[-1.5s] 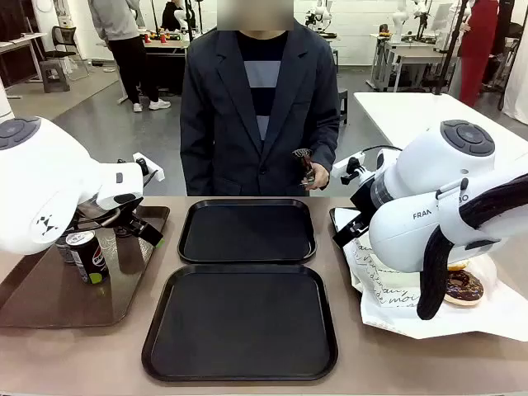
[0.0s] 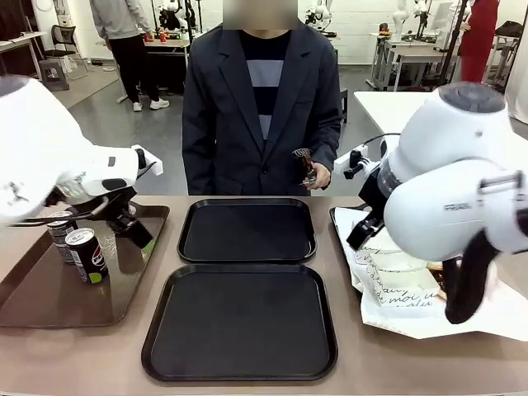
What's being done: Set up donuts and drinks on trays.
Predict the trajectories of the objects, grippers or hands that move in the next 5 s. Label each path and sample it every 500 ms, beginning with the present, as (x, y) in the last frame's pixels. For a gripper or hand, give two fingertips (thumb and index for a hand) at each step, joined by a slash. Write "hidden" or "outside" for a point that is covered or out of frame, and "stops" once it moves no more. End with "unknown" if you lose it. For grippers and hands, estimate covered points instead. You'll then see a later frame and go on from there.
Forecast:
red glazed donut: hidden hidden (417, 227) (417, 227) (417, 227) (417, 227) (417, 215) (416, 196) (412, 176) (393, 160) (336, 153)
white printed paper holder: (379, 238) (379, 238) (379, 238) (379, 238) (379, 238) (379, 238) (379, 238) (379, 238) (378, 236) (353, 226) (265, 202)
metal tongs: (306, 167) (304, 167) (302, 167) (303, 168) (353, 179) (415, 193) (431, 194) (417, 185) (402, 176) (383, 165) (346, 158)
hand on the left: outside outside outside outside outside outside outside outside (317, 196)/(310, 203) (333, 212)/(328, 225) (250, 185)/(249, 200)
hand on the right: (312, 166)/(307, 186) (309, 166)/(304, 186) (307, 166)/(302, 186) (309, 166)/(306, 185) (355, 172)/(361, 187) (412, 180)/(428, 189) (425, 180)/(444, 186) (409, 175)/(425, 181) (392, 169)/(405, 176) (374, 161)/(382, 174) (351, 158)/(350, 172)
robot's left gripper: (149, 248)/(123, 228) (120, 260)/(94, 235) (99, 223)/(78, 221) (14, 186)/(14, 217) outside outside outside outside outside (12, 190)/outside (52, 211)/(3, 222)
robot's right gripper: (381, 225)/(353, 247) (410, 230)/(379, 257) (446, 230)/(428, 228) (524, 239)/outside outside stops

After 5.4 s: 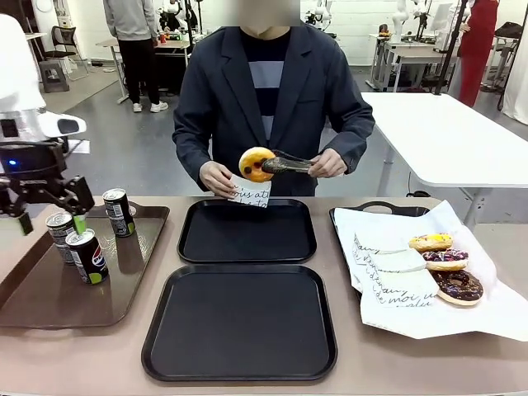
black Pepsi can: (87, 257) (87, 257) (87, 257) (87, 257) (87, 257) (87, 257) (87, 257) (83, 248) (71, 228) (72, 211) (125, 207)
red glazed donut: (257, 165) (254, 185) (280, 225) (283, 233) stops
yellow glazed donut: (431, 243) (431, 243) (431, 243) (431, 243) (431, 243) (431, 243) (431, 243) (430, 240) (429, 235) (425, 223) (407, 186)
white printed paper holder: (250, 191) (253, 194) (283, 236) (285, 241) stops
metal tongs: (293, 164) (296, 159) (352, 135) (344, 136) (333, 141) (338, 149) (397, 177) (433, 195) (434, 198) (429, 197) (403, 177)
hand on the left: (232, 176)/(236, 189) (236, 181)/(240, 191) (262, 223)/(269, 235) outside outside outside outside outside outside outside outside
hand on the right: (312, 161)/(310, 172) (312, 156)/(311, 172) (343, 140)/(344, 158) (334, 141)/(336, 159) (323, 146)/(326, 165) (328, 152)/(334, 171) (386, 170)/(402, 183) (422, 183)/(443, 191) (424, 188)/(444, 193) (421, 189)/(438, 193) (392, 171)/(406, 180)
robot's left gripper: (81, 232)/(32, 233) (88, 234)/(41, 234) (93, 234)/(49, 232) (99, 246)/(57, 243) (102, 248)/(61, 247) (107, 250)/(67, 250) (106, 249)/(73, 248) (96, 253)/(81, 252) (82, 236)/(80, 236) (75, 205)/(44, 202) (103, 199)/(74, 196)

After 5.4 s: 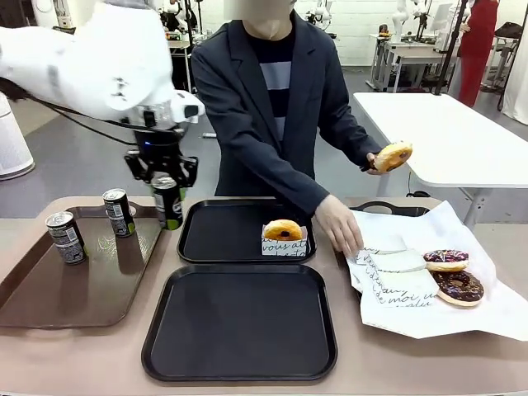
black Pepsi can: (167, 203) (192, 210) (148, 226) (88, 244) (106, 239) (118, 237) (117, 240) (116, 243) (177, 226) (193, 221) (196, 224)
yellow glazed donut: (393, 157) (382, 150) (329, 151) (267, 155) (242, 166) (255, 181) (270, 195) (285, 209) stops
white printed paper holder: (380, 251) (352, 210) (309, 191) (261, 179) (243, 178) (254, 190) (269, 203) (284, 215) stops
metal tongs: (383, 160) (377, 156) (339, 155) (294, 154) (278, 150) (295, 141) (315, 133) (336, 124) (322, 124) (330, 138) (381, 179)
hand on the left: (360, 236)/(361, 250) (333, 197)/(336, 210) (290, 179)/(293, 191) (244, 167)/(246, 178) (226, 164)/(228, 176) outside outside outside outside outside outside
hand on the right: (369, 157)/(381, 169) (366, 158)/(375, 168) (340, 155)/(345, 165) (309, 150)/(309, 160) (296, 145)/(295, 157) (305, 140)/(304, 154) (316, 135)/(314, 151) (327, 130)/(325, 148) (314, 129)/(313, 147) (323, 139)/(321, 156) (368, 170)/(374, 181)
robot's left gripper: (181, 198)/(158, 195) (213, 204)/(192, 202) (134, 227)/(108, 223) (82, 242)/(53, 236) (120, 231)/(93, 226) (183, 230)/(161, 226) (104, 254)/(79, 247) (132, 238)/(108, 232) (200, 224)/(179, 218) (207, 218)/(187, 212) (213, 225)/(191, 218)

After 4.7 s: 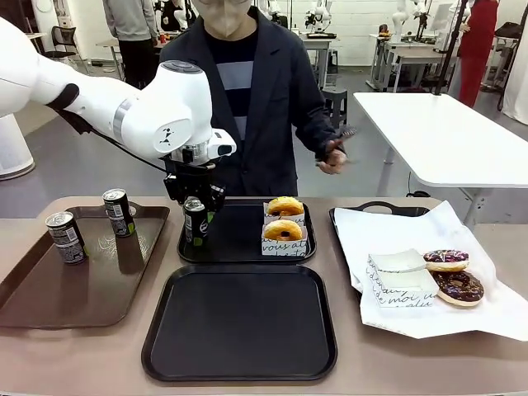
purple sprinkled donut: (446, 261) (446, 261) (446, 261) (444, 250) (429, 199) (404, 174) (389, 158) (389, 156) (356, 141) (275, 135) (255, 153)
white printed paper holder: (396, 268) (396, 268) (396, 268) (396, 268) (396, 268) (396, 268) (393, 266) (385, 259) (280, 163) (253, 170) (254, 171)
metal tongs: (338, 147) (410, 201) (441, 227) (436, 225) (415, 191) (392, 174) (379, 163) (379, 162) (353, 153) (297, 143) (287, 144)
hand on the left: outside outside outside outside (223, 197)/(217, 207) (295, 193)/(290, 205) (346, 205)/(342, 219) (369, 243)/(362, 257) (259, 151)/(258, 168) (235, 158)/(235, 172) (236, 157)/(238, 168)
hand on the right: (331, 145)/(328, 163) (393, 186)/(404, 194) (424, 210)/(440, 214) (422, 211)/(439, 214) (405, 186)/(420, 191) (383, 169)/(394, 180) (368, 158)/(378, 173) (367, 157)/(377, 172) (347, 159)/(351, 168) (315, 143)/(317, 155) (310, 141)/(311, 151)
robot's left gripper: (209, 220)/(190, 214) (217, 225)/(188, 217) (220, 217)/(187, 209) (197, 217)/(157, 210) (170, 227)/(129, 221) (169, 220)/(128, 216) (78, 179)/(32, 179) (78, 181)/(32, 183) (67, 181)/(20, 183) (72, 198)/(29, 199) (74, 218)/(32, 218)

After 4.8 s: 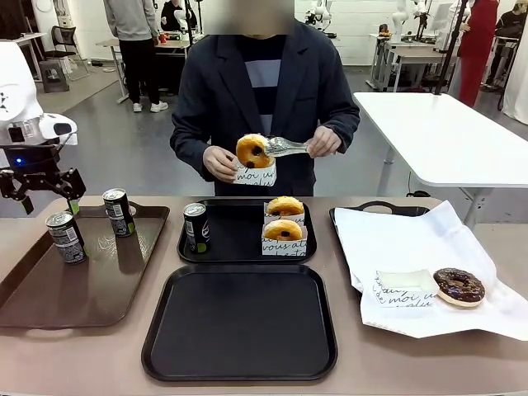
black Pepsi can: (66, 238) (66, 238) (66, 238) (66, 238) (66, 238) (64, 235) (59, 230) (46, 201) (44, 197) (71, 207) (114, 219)
purple sprinkled donut: (255, 152) (254, 155) (262, 166) (287, 249) (293, 315) (288, 325) stops
white printed paper holder: (253, 172) (256, 169) (266, 184) (287, 266) (293, 326) (290, 334) stops
metal tongs: (285, 147) (292, 139) (331, 134) (357, 134) (357, 134) (344, 137) (326, 141) (314, 138) (313, 139) (329, 142) (349, 146)
hand on the left: (236, 158)/(237, 169) (237, 155)/(240, 167) (243, 169)/(247, 182) (262, 246)/(266, 264) (272, 292)/(270, 318) outside outside outside outside outside (306, 193)/(303, 202)
hand on the right: (309, 143)/(309, 153) (312, 138)/(314, 150) (332, 137)/(334, 152) (347, 137)/(348, 155) (347, 137)/(347, 154) (335, 140)/(335, 158) (317, 144)/(316, 165) (306, 142)/(307, 161) (305, 142)/(305, 162) (321, 144)/(320, 164) (339, 146)/(338, 165)
robot's left gripper: (74, 211)/(32, 211) (74, 225)/(33, 226) (78, 231)/(39, 232) (85, 236)/(47, 237) (79, 241)/(62, 241) (72, 241)/(66, 241) (78, 237)/(54, 237) (59, 201)/(30, 199) (58, 200)/(28, 198) (66, 204)/(38, 201) (132, 225)/(107, 220)

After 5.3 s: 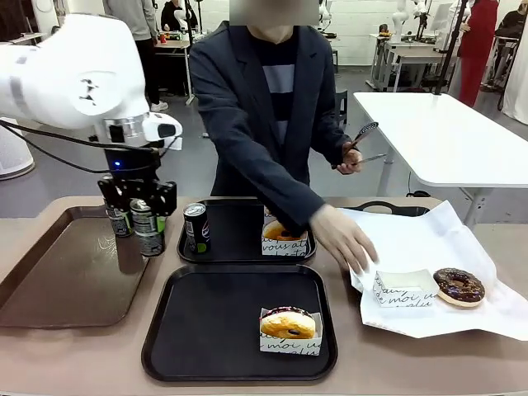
black Pepsi can: (148, 228) (162, 238) (172, 246) (175, 253) (179, 261) (181, 272) (185, 281) (191, 286) (196, 292) stops
chocolate sprinkled donut: (458, 286) (458, 286) (458, 287) (458, 287) (441, 270) (352, 180) (310, 167) (298, 205) (287, 243) (283, 276) (283, 276)
white printed paper holder: (405, 289) (377, 251) (338, 214) (280, 178) (236, 151) (245, 158) (257, 183) (271, 219) (286, 255) (285, 285) (285, 285)
metal tongs: (360, 148) (374, 163) (392, 185) (415, 216) (421, 229) (361, 172) (342, 142) (348, 132) (355, 122) (360, 120) (344, 131)
hand on the left: (377, 259)/(367, 271) (357, 233)/(353, 247) (322, 203)/(321, 218) (265, 166)/(265, 179) (220, 137)/(221, 149) (227, 144)/(231, 156) (238, 166)/(242, 181) (252, 199)/(256, 217) (266, 232)/(269, 253) (269, 262)/(265, 283) (246, 161)/(238, 165)
hand on the right: (346, 148)/(347, 163) (357, 154)/(363, 172) (372, 170)/(382, 186) (393, 197)/(408, 208) (403, 210)/(419, 218) (365, 166)/(372, 176) (353, 143)/(356, 155) (357, 134)/(360, 149) (362, 126)/(365, 142) (365, 125)/(368, 143) (349, 141)/(346, 155)
robot's left gripper: (162, 231)/(137, 227) (186, 244)/(162, 240) (178, 253)/(154, 249) (177, 261)/(153, 258) (192, 264)/(167, 262) (192, 269)/(166, 267) (205, 290)/(180, 285) (211, 299)/(182, 290) (216, 287)/(180, 276) (173, 272)/(132, 253) (133, 271)/(93, 252)

